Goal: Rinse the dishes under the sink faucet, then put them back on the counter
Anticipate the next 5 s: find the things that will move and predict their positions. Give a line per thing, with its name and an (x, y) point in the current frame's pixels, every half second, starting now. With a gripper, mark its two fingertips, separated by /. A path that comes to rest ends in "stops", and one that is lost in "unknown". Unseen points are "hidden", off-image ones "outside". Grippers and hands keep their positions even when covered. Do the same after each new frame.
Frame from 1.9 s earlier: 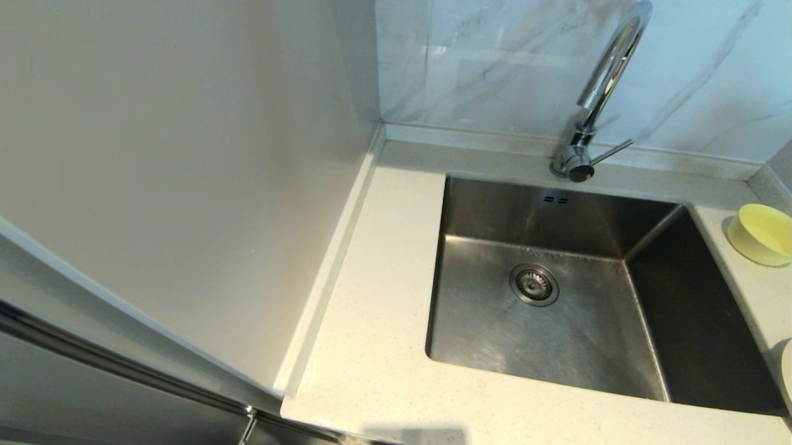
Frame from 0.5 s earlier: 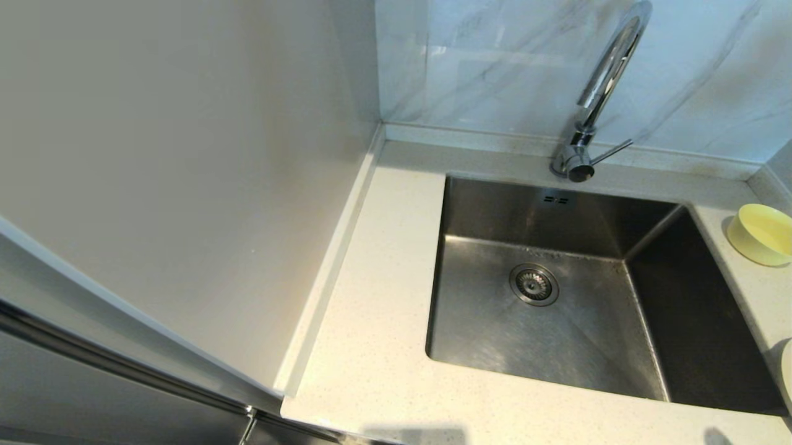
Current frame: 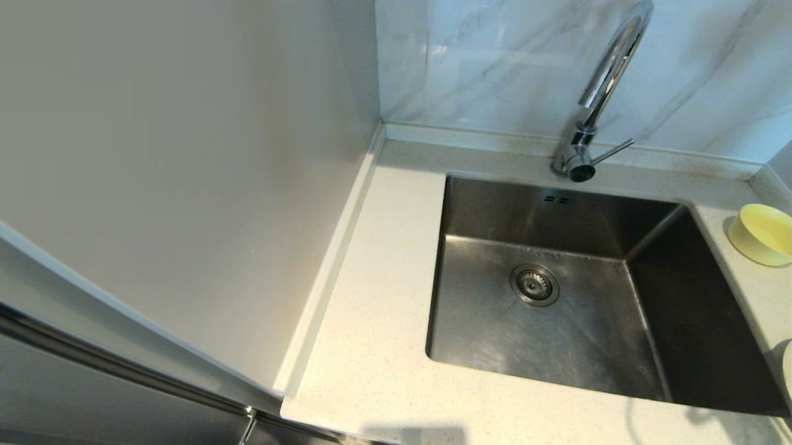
robot's right gripper: outside (744, 83)/(745, 84) (678, 110)/(679, 111) (654, 118)/(655, 119) (638, 129)/(639, 129) (641, 156)/(643, 156) (705, 127)/(706, 128) outside outside outside (778, 266)/outside

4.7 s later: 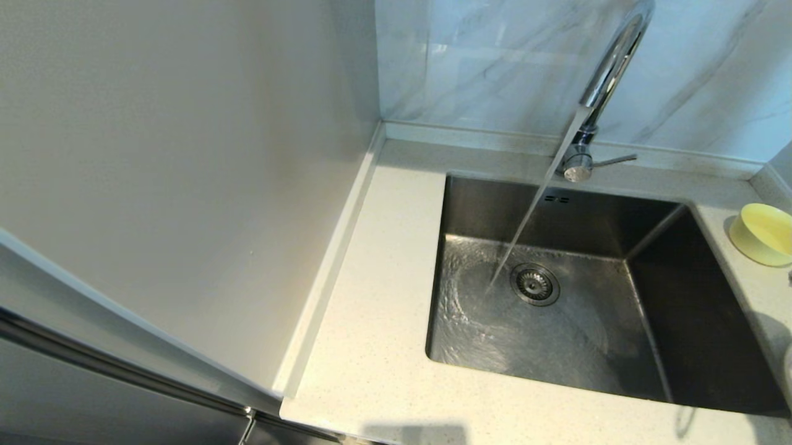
yellow bowl: (764, 235) (764, 235) (764, 235) (764, 235) (764, 235) (764, 235) (764, 235) (761, 240) (728, 234) (688, 222) (665, 220)
robot's right gripper: outside (772, 250)/outside (755, 249)/outside (714, 228)/(788, 228) (720, 214)/(791, 227) (716, 220)/(784, 234) (725, 221)/(784, 234) (753, 239)/(756, 239) (684, 227)/(686, 228) (666, 194)/(668, 195) (643, 185)/(644, 186)

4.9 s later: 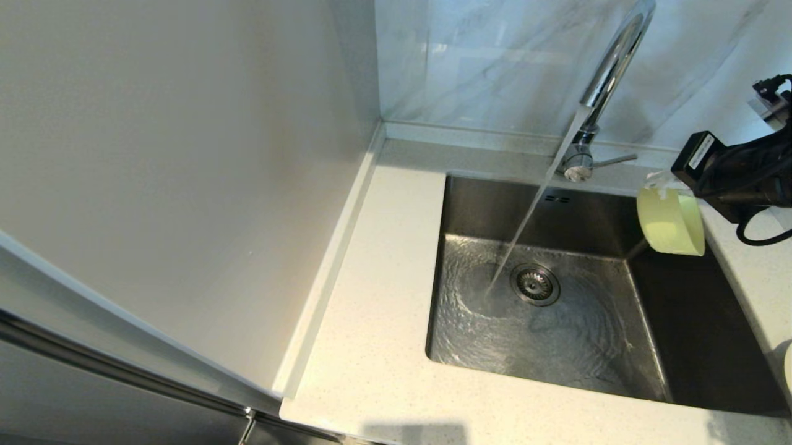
yellow bowl: (671, 221) (630, 209) (589, 198) (559, 194) (537, 197) (544, 197) (586, 197) (679, 158) (725, 141) (761, 82) hidden
robot's right gripper: (652, 188)/(653, 189) (595, 169)/(596, 170) (581, 155)/(582, 157) (551, 160)/(552, 161) (521, 160)/(522, 162) (526, 163)/(527, 164) (574, 162)/(575, 163) (700, 118)/(700, 120) (766, 84)/(765, 86) (788, 62)/(786, 64) outside

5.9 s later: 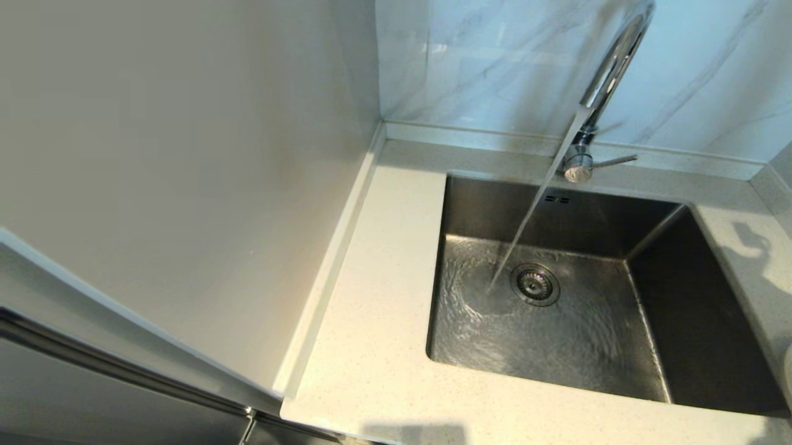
yellow bowl: hidden hidden hidden hidden hidden hidden hidden hidden (779, 224) (767, 240) (763, 237)
robot's right gripper: outside outside outside outside outside outside outside (750, 220)/(751, 219) (758, 240)/(760, 239) (740, 250)/(741, 249) (736, 245)/(738, 244)

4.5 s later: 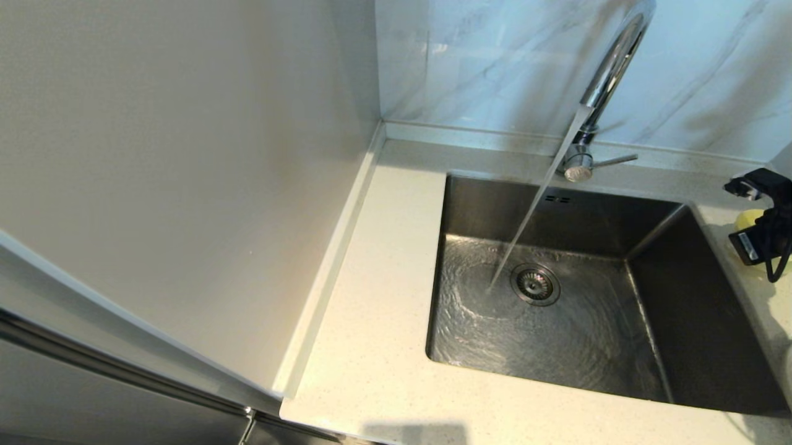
robot's right gripper: (740, 250)/(742, 249) (736, 245)/(738, 244) (734, 236)/(738, 236) (720, 228)/(761, 221) (783, 215)/outside outside outside outside outside outside outside

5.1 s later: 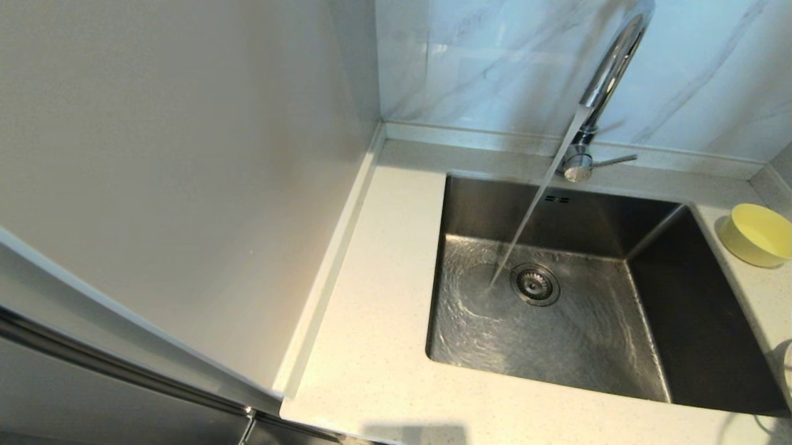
pair of wooden chopsticks: hidden hidden hidden hidden hidden hidden (708, 324) (661, 297) (610, 275) (582, 270) (570, 271)
robot's right gripper: outside outside outside outside outside outside (723, 329)/(733, 329) (650, 287)/(659, 286) (597, 277)/(606, 276) (567, 269)/(576, 268) (558, 265)/(567, 264)

